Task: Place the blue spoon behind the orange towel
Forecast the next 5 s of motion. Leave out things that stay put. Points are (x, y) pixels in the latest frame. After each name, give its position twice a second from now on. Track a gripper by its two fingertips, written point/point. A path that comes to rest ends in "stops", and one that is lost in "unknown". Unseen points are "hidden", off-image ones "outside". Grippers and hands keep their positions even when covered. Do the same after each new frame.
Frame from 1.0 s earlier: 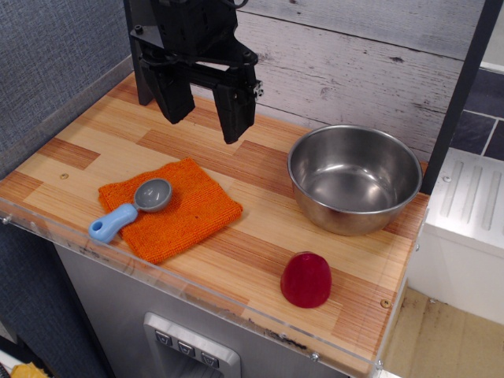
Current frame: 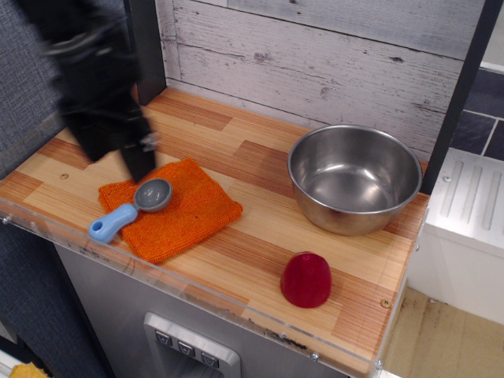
blue-handled spoon with gray scoop: (131, 209) (130, 209) (129, 207) (130, 186) (138, 185) (107, 156) (85, 132) (154, 126) (169, 138) stops
black robot gripper: (93, 161)/(139, 180) (107, 181)/(148, 203) (154, 188)/(191, 212) (157, 193)/(184, 214) (157, 198)/(167, 204) (126, 162)/(135, 167) (103, 131)/(112, 135) (170, 136)/(180, 141) (178, 146)/(197, 149) (177, 121)/(235, 125) (182, 131)/(247, 137)

